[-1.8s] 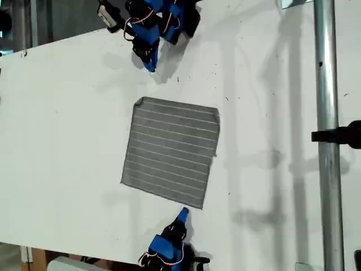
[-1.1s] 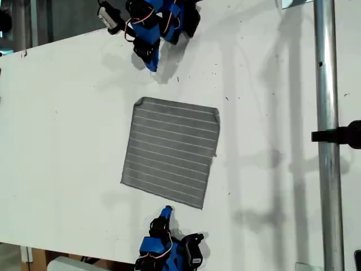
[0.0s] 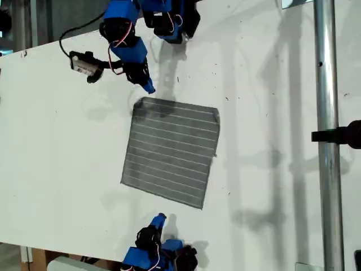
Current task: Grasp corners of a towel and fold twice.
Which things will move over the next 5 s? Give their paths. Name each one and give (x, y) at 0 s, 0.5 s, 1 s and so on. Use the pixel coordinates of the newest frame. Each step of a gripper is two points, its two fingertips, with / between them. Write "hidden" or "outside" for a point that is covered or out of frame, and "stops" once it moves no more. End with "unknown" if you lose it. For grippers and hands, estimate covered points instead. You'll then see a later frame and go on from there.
robot's left gripper: (163, 211)/(163, 211) (164, 203)/(164, 203) (167, 203)/(166, 210) (171, 203)/(167, 215) (170, 204)/(165, 216) (169, 204)/(165, 217) (170, 206)/(165, 219) (175, 198)/(171, 210) (189, 199)/(185, 212) (195, 196)/(192, 209) (199, 190)/(199, 190)
robot's right gripper: (150, 90)/(150, 90) (173, 107)/(173, 107) (181, 104)/(188, 109) (191, 101)/(206, 112) (188, 111)/(202, 122) (195, 109)/(209, 119) (195, 111)/(196, 111) stops

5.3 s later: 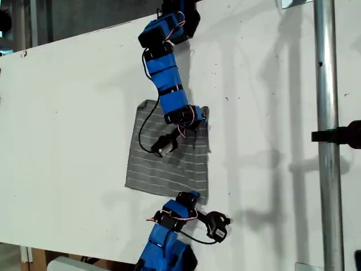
gray striped towel: (169, 151) (187, 153) (170, 152) (150, 147) (149, 146) (147, 144) (147, 143) (147, 142) (147, 142) (147, 142) (146, 148)
robot's left gripper: (199, 191)/(199, 191) (211, 191)/(211, 191) (171, 182)/(171, 182) (133, 182)/(133, 182) (146, 180)/(146, 180) (146, 180)/(145, 185) (144, 194)/(142, 201) (164, 203)/(164, 205) (180, 203)/(180, 203) stops
robot's right gripper: (196, 114)/(196, 114) (208, 113)/(208, 113) (167, 113)/(167, 113) (130, 107)/(130, 107) (157, 108)/(157, 109) (152, 105)/(152, 105) (140, 89)/(145, 104) (159, 66)/(158, 76) (170, 66)/(168, 77) (150, 84)/(148, 101) (152, 105)/(150, 120)

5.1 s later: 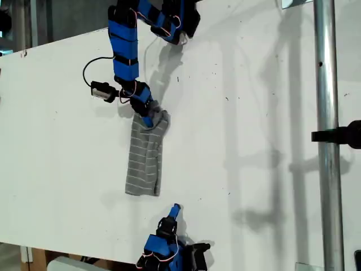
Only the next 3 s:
gray striped towel: (146, 150) (148, 132) (156, 111) (156, 119) stops
robot's right gripper: (151, 107)/(149, 120) (145, 87)/(145, 87) (142, 83)/(142, 83) (145, 123)/(145, 127) (117, 113)/(116, 118) (155, 72)/(155, 72) (165, 67)/(163, 72)

